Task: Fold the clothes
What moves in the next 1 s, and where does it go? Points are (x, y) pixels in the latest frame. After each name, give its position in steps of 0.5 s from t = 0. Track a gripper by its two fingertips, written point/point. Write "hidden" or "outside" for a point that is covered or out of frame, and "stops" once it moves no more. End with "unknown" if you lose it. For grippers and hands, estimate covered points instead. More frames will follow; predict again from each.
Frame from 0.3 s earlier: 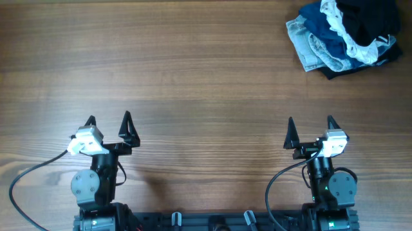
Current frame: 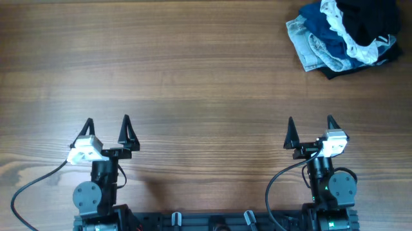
robot's left gripper: (91, 119)/(125, 116) (98, 125)/(130, 121) (98, 125)/(130, 121)

